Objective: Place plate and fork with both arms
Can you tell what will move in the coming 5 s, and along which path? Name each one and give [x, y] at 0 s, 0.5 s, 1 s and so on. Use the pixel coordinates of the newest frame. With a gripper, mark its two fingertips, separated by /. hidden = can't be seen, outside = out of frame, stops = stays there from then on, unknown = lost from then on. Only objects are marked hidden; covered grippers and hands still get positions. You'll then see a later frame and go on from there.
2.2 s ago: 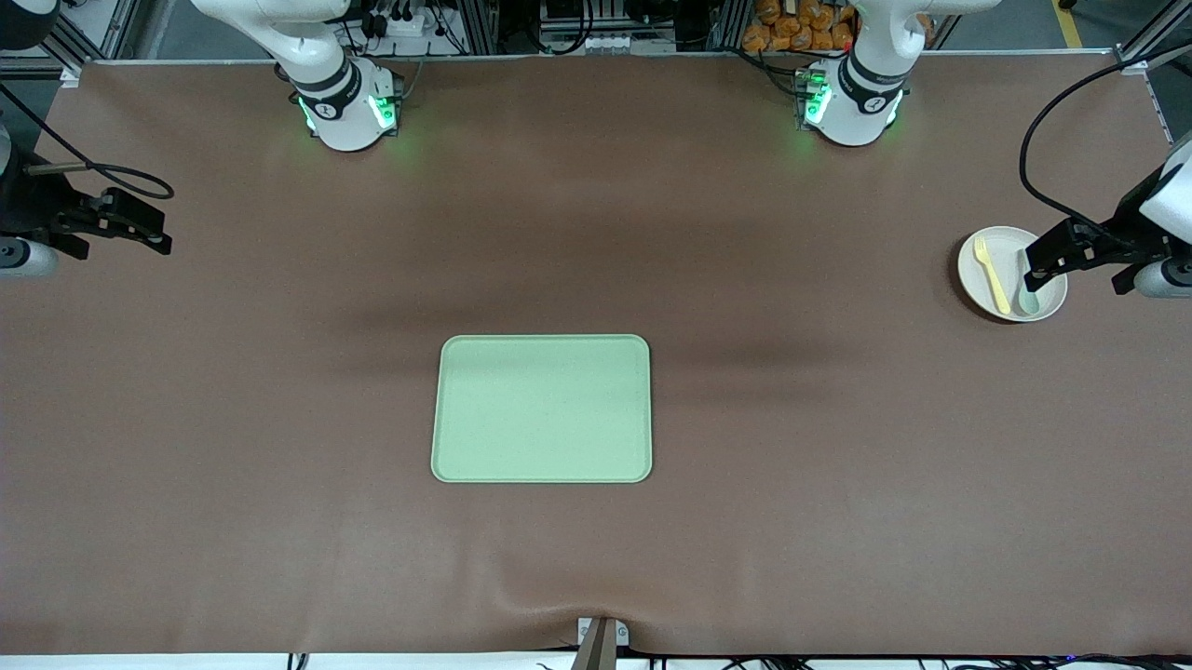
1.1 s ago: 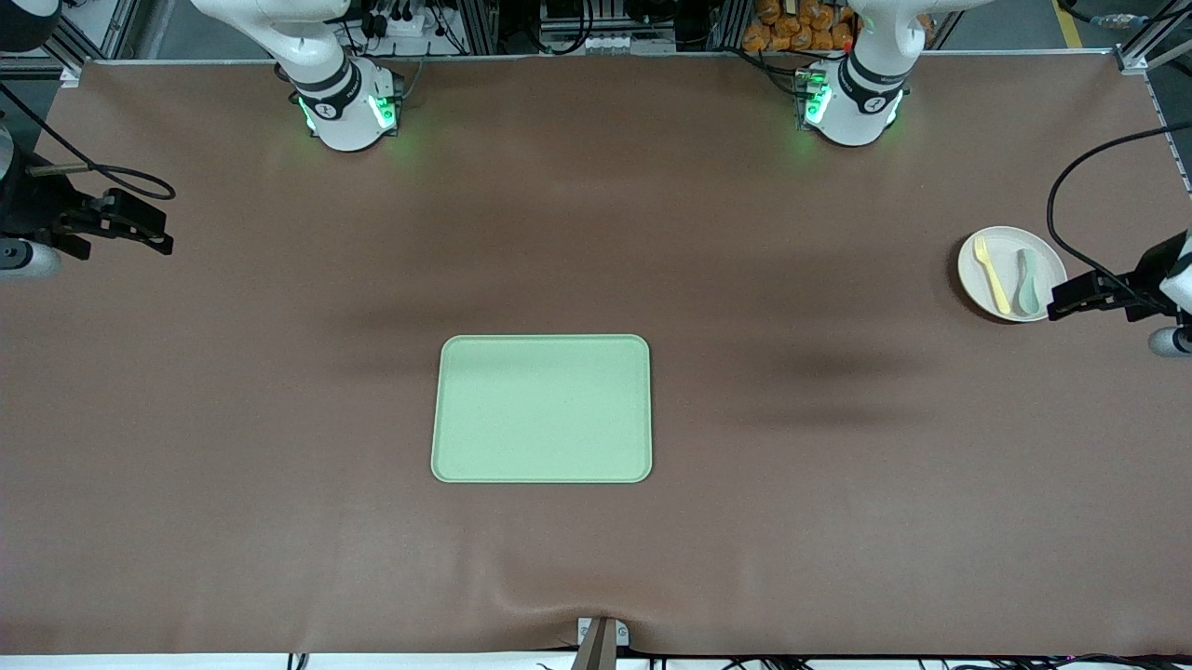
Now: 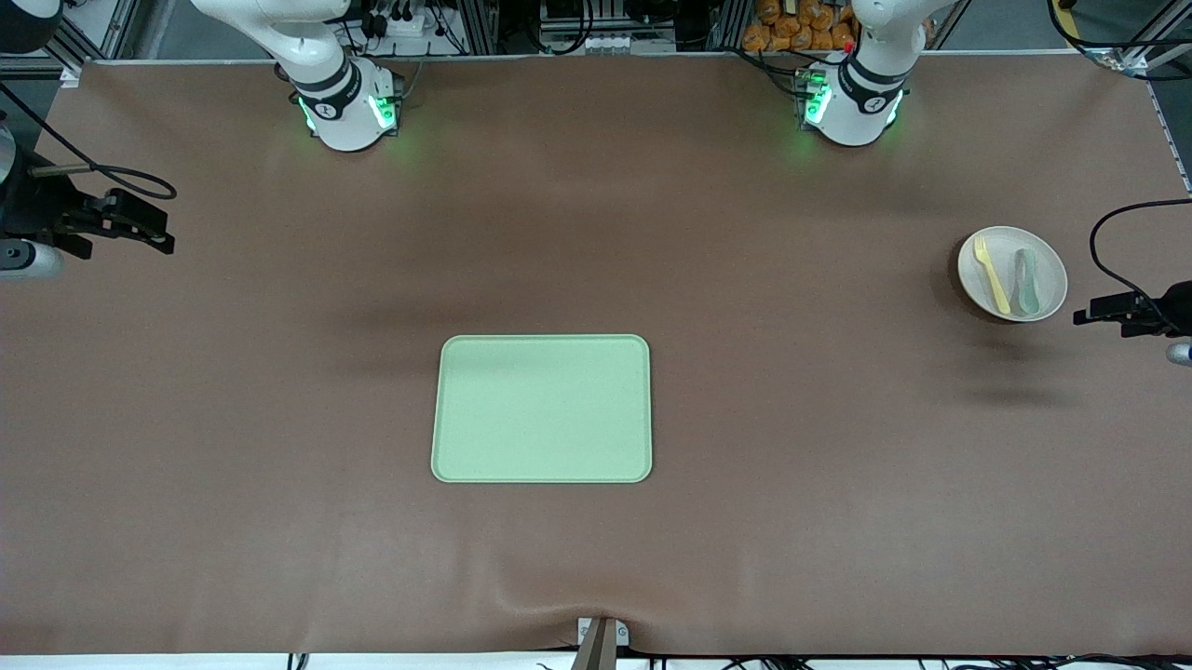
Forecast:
round beige plate: [1011, 274] [1011, 274] [1011, 274] [1011, 274] [1011, 277] [1011, 281] [1010, 289] [979, 316] [930, 353] [839, 373] [747, 388]
yellow fork: [991, 275] [991, 275] [991, 275] [991, 276] [992, 279] [992, 283] [990, 292] [959, 318] [911, 353] [822, 373] [732, 388]
grey-green spoon: [1026, 281] [1026, 281] [1026, 281] [1026, 281] [1026, 283] [1026, 286] [1025, 295] [995, 322] [948, 360] [860, 380] [769, 395]
robot's left gripper: [1078, 320]/[1122, 331] [1058, 306]/[1097, 316] [1055, 296]/[1084, 302] [1053, 296]/[1073, 300] [1049, 290]/[1064, 294] [1055, 292]/[1059, 293] [1051, 295]/[1053, 295] [1045, 332]/[1046, 333] [982, 371]/[983, 372] [893, 391]/[895, 392] [804, 405]/[806, 406]

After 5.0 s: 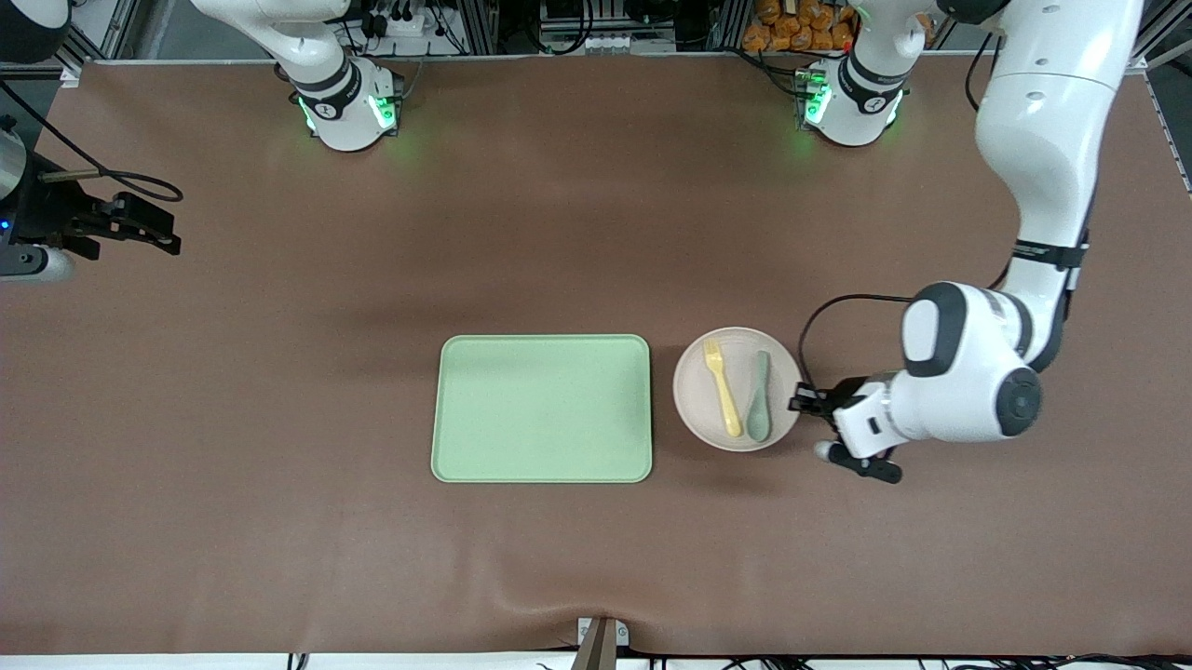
round beige plate: [738, 389] [664, 386] [605, 397] [569, 408] [551, 410] stops
yellow fork: [723, 389] [651, 386] [592, 399] [556, 409] [540, 410] stops
grey-green spoon: [760, 396] [686, 391] [627, 402] [591, 411] [573, 410] stops
robot's left gripper: [794, 405]/[796, 405] [712, 398]/[714, 399] [650, 407]/[652, 407] [615, 414]/[617, 414] [599, 412]/[601, 412] [589, 415]/[610, 418] [589, 426]/[638, 430] [698, 456]/[753, 457] [808, 457]/[866, 462] [875, 401]/[939, 411] [900, 308]/[972, 314]
robot's right gripper: [101, 252]/[176, 247] [102, 252]/[176, 247] [102, 252]/[176, 247] [109, 254]/[183, 249] [143, 272]/[216, 263] [190, 302]/[260, 289] [274, 350]/[337, 333] [403, 391]/[457, 369] [457, 396]/[506, 370] [491, 404]/[536, 377] [507, 409]/[551, 382]

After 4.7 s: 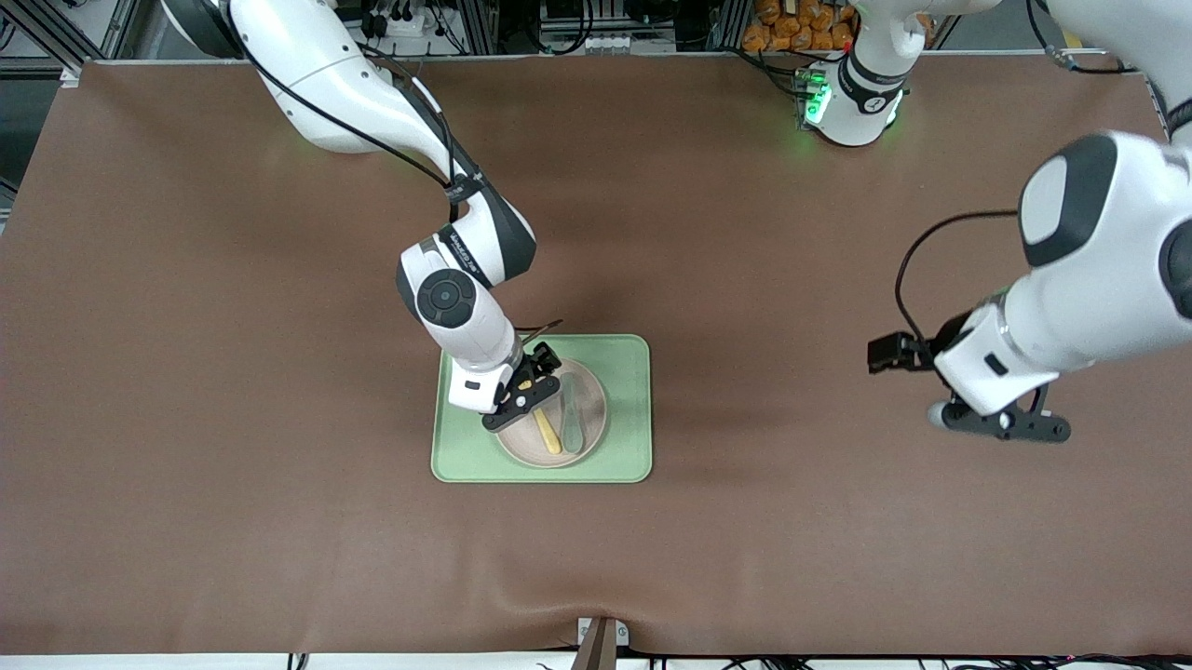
robot's left gripper: [875, 367]/[942, 377] [911, 275]/[983, 281] [927, 248]/[1000, 250] [972, 269]/[1050, 268] [1004, 271]/[1083, 268] [1019, 270]/[1099, 269] [1019, 270]/[1099, 269] [1019, 270]/[1099, 268] [1016, 269]/[1096, 268] [1011, 253]/[1089, 251] [1014, 253]/[1092, 251]
robot's right gripper: [502, 406]/[546, 379] [508, 409]/[552, 382] [503, 415]/[547, 388] [507, 418]/[547, 393] [511, 416]/[544, 395] [514, 414]/[545, 394] [516, 414]/[544, 396] [528, 409]/[535, 405] stops

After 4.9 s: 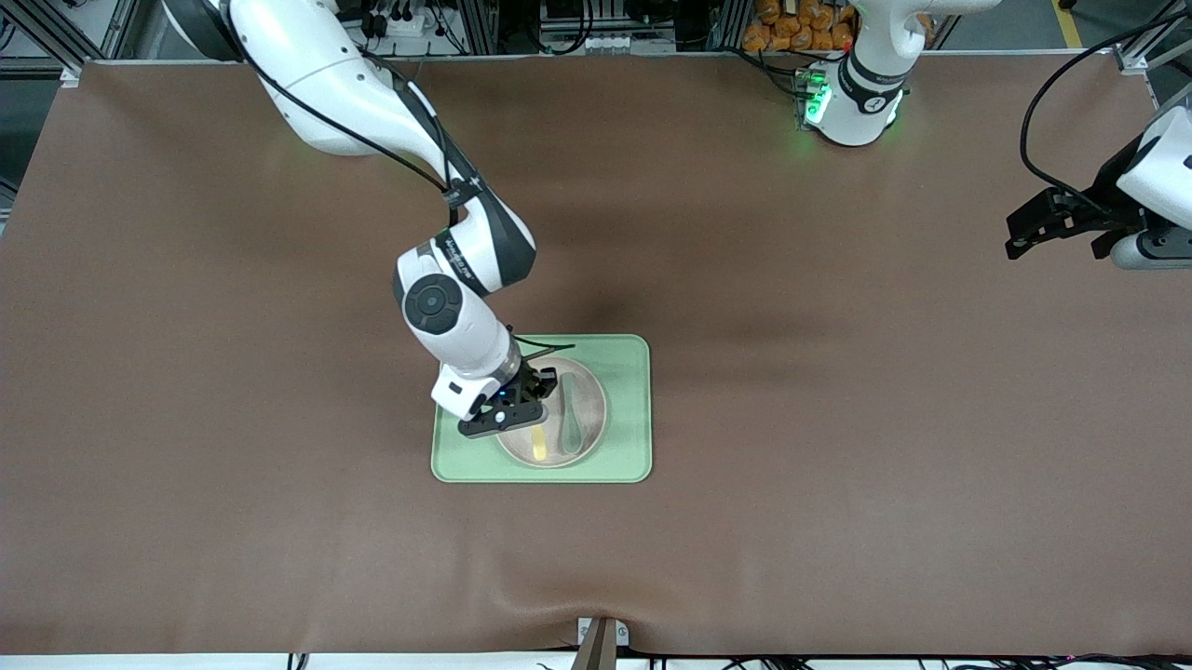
yellow fork: [534, 415] [492, 419] [450, 422] [455, 422] [460, 420] [465, 416] stops
robot's left gripper: [1012, 253]/[1091, 251] [1035, 251]/[1117, 248] [1035, 251]/[1115, 248] stops
robot's right gripper: [530, 405]/[538, 403] [473, 409]/[481, 408] [447, 412]/[454, 412] [450, 416]/[457, 416] [460, 409]/[466, 409] [466, 406]/[472, 406] [474, 404]/[480, 404] [459, 403]/[493, 403] [423, 402]/[468, 402] [339, 410]/[389, 408] [197, 356]/[258, 356]

